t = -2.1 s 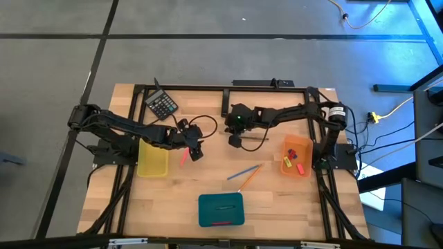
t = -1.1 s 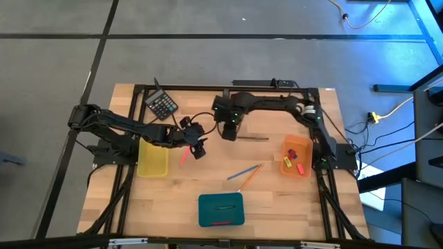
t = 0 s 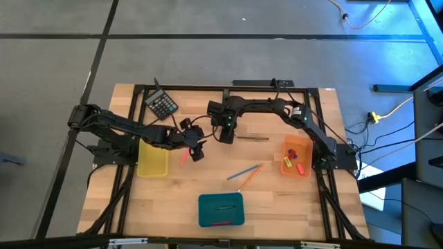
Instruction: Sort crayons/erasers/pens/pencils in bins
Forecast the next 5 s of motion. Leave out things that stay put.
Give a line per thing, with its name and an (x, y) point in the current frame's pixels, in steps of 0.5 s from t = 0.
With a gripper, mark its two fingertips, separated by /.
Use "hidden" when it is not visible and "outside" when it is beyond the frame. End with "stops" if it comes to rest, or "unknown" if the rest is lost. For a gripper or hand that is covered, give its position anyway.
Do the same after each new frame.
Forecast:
gray crayon: hidden hidden hidden hidden hidden hidden (228, 133) (228, 133) (226, 132) (226, 133) (222, 148)
robot's left gripper: (204, 135)/(207, 141) (204, 136)/(207, 143) (204, 136)/(207, 143) (204, 140)/(206, 146) (200, 142)/(202, 148) (206, 141)/(208, 148) (226, 133)/(226, 140) (226, 129)/(226, 134) (221, 131)/(221, 134) (220, 131)/(220, 131) (221, 149)/(221, 149)
robot's right gripper: (227, 135)/(228, 132) (228, 134)/(229, 133) (228, 134)/(228, 133) (225, 132)/(225, 132) (224, 143)/(224, 143) (224, 160)/(224, 159) (239, 160)/(239, 157) (245, 162)/(245, 160) (244, 160)/(244, 157) (247, 153)/(248, 151) (258, 151)/(259, 149)

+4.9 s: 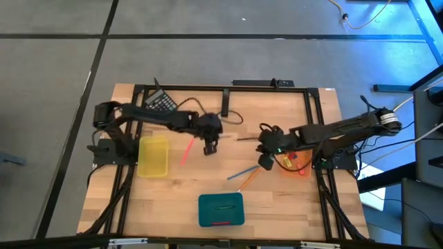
gray crayon: (222, 137) (220, 187) (218, 207) (219, 199) (219, 194) stops
robot's left gripper: (219, 139)/(219, 139) (217, 191)/(217, 192) (214, 207)/(214, 208) (219, 189)/(219, 194) (226, 158)/(227, 164) (242, 128)/(243, 133) (254, 127)/(255, 131) (249, 131)/(250, 135) (246, 135)/(247, 139) (244, 139)/(245, 142) (244, 142)/(244, 142)
robot's right gripper: (256, 150)/(257, 147) (257, 162)/(258, 160) (253, 167)/(254, 164) (255, 170)/(256, 168) (253, 160)/(254, 157) (257, 143)/(258, 140) (260, 124)/(261, 122) (261, 118)/(262, 116) stops

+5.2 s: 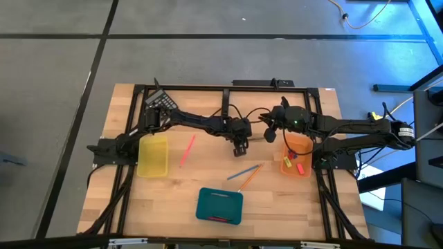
dark pencil: (251, 139) hidden hidden hidden hidden (160, 156) (160, 157) stops
robot's left gripper: (244, 143)/(244, 143) (236, 142)/(236, 142) (227, 146)/(227, 147) (181, 144)/(181, 144) (149, 151)/(150, 151) (147, 156)/(148, 157) (150, 150)/(155, 152) (185, 136)/(189, 139) (191, 144)/(194, 148) (189, 146)/(192, 148) (190, 146)/(190, 146)
robot's right gripper: (259, 117)/(260, 115) (258, 117)/(259, 115) (254, 131)/(255, 129) (256, 129)/(258, 127) (255, 128)/(257, 126) (254, 127)/(256, 125) stops

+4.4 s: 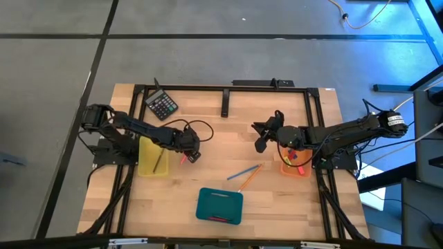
pink pencil: (188, 150) (184, 147) (181, 145) (163, 148) (152, 152) (152, 154) hidden hidden hidden (158, 158) (157, 158)
robot's left gripper: (189, 145)/(192, 149) (190, 146)/(190, 146) (185, 143)/(185, 143) (165, 148)/(165, 148) (153, 149)/(153, 149) (153, 151)/(154, 151) (151, 152)/(152, 153) (149, 148)/(150, 149) (161, 146)/(164, 148) (213, 153)/(215, 156) (246, 164)/(246, 168)
robot's right gripper: (252, 125)/(254, 123) (252, 125)/(253, 123) (251, 125)/(253, 123) (251, 125)/(253, 123) (252, 124)/(254, 122) (252, 124)/(254, 122) (252, 124)/(254, 122) (252, 124)/(254, 122) (252, 124)/(254, 122) (251, 124)/(253, 122) (263, 119)/(264, 117)

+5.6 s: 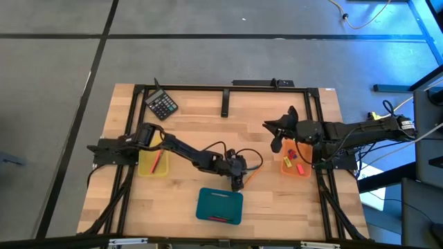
blue pencil: (243, 172) (242, 170) hidden hidden hidden hidden hidden hidden (153, 159) stops
robot's left gripper: (245, 170)/(246, 174) (239, 169)/(239, 169) (227, 152)/(227, 152) (203, 138)/(203, 139) (179, 139)/(180, 139) (162, 143)/(163, 143) (153, 149)/(154, 149) (154, 149)/(157, 150) (199, 143)/(201, 145) (250, 159)/(251, 162) (259, 171)/(261, 177)
robot's right gripper: (263, 124)/(264, 122) (263, 125)/(264, 122) (263, 124)/(265, 122) (261, 124)/(263, 122) (259, 125)/(260, 123) (258, 124)/(260, 122) (259, 121)/(261, 119) (258, 123)/(259, 121) (254, 126)/(255, 124) (263, 120)/(265, 117) (266, 120)/(267, 117)

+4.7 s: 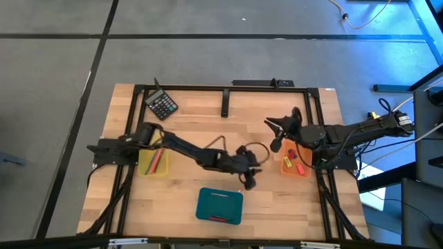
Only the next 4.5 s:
robot's left gripper: (260, 166)/(261, 170) (256, 172)/(258, 178) (249, 169)/(250, 172) (246, 164)/(246, 164) (222, 145)/(223, 146) (184, 140)/(185, 140) (170, 142)/(171, 143) (155, 147)/(155, 148) (154, 149)/(156, 150) (167, 143)/(170, 146)
robot's right gripper: (264, 121)/(266, 119) (266, 120)/(268, 117) (266, 120)/(268, 118) (266, 121)/(268, 118) (266, 121)/(268, 119) (267, 121)/(268, 119) (266, 121)/(268, 119) (266, 121)/(268, 119) (264, 124)/(266, 122) (257, 132)/(259, 130)

